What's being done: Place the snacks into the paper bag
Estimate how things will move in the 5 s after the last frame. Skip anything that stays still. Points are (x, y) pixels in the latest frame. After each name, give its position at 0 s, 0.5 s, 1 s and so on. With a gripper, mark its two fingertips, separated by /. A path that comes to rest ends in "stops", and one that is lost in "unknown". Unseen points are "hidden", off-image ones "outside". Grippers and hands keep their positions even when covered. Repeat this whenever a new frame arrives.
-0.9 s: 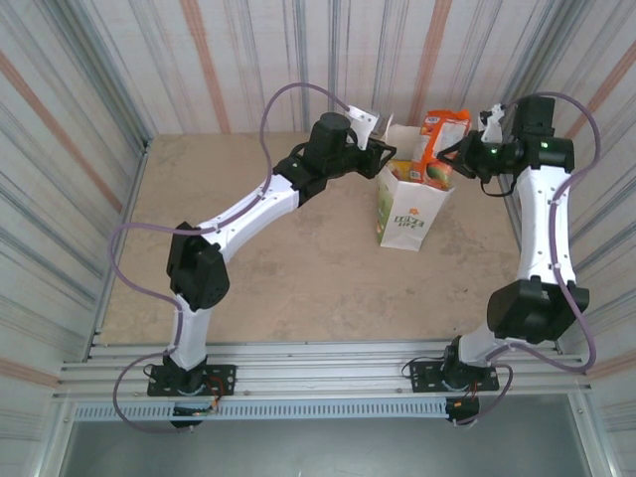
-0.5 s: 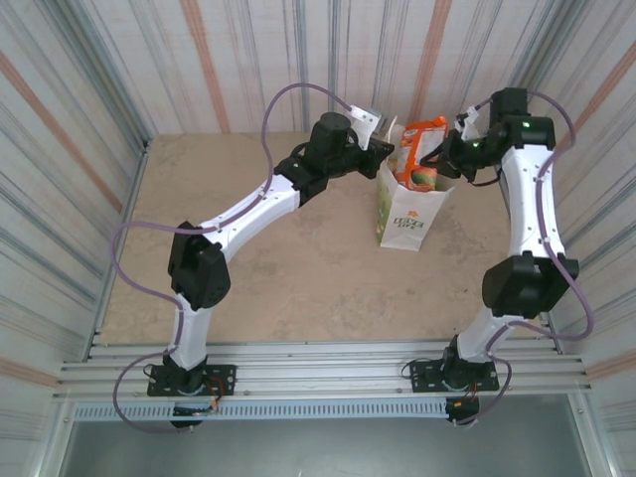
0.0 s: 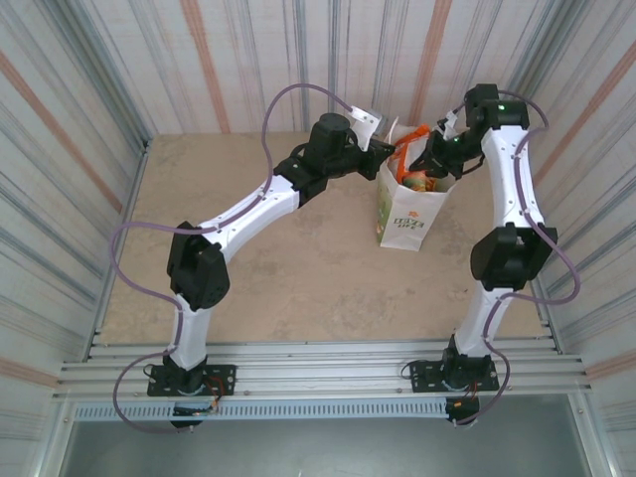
orange snack packet: (413, 163) (410, 166) (413, 169) (413, 171) (413, 172) (409, 172) (373, 173) (326, 191) (309, 202) stops
white paper bag: (412, 187) (414, 186) (417, 186) (418, 186) (418, 186) (414, 185) (377, 186) (330, 202) (313, 212) stops
robot's left gripper: (392, 149)/(393, 149) (392, 149)/(393, 149) (392, 148)/(392, 148) (390, 149)/(391, 149) (390, 149)/(390, 149) (387, 149)/(388, 150) (345, 139)/(345, 139) (290, 176)/(290, 176) (232, 179)/(260, 190) (181, 207)/(223, 210) (183, 244)/(220, 242)
robot's right gripper: (410, 171)/(413, 173) (408, 179)/(412, 182) (423, 176)/(436, 181) (448, 153)/(463, 161) (449, 137)/(468, 146) (452, 134)/(452, 134) (420, 126)/(420, 126) (365, 158)/(365, 158) (358, 144)/(375, 144) (408, 186)/(444, 190) (423, 213)/(457, 215)

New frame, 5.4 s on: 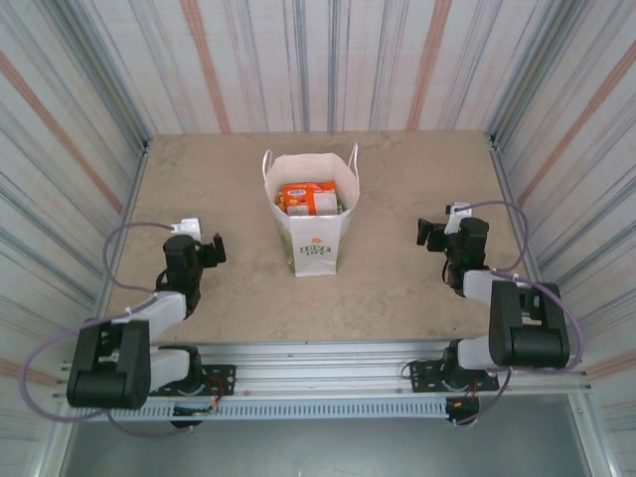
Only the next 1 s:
robot's left gripper: (183, 239)/(217, 235) (190, 226)/(223, 224) (193, 224)/(226, 224)

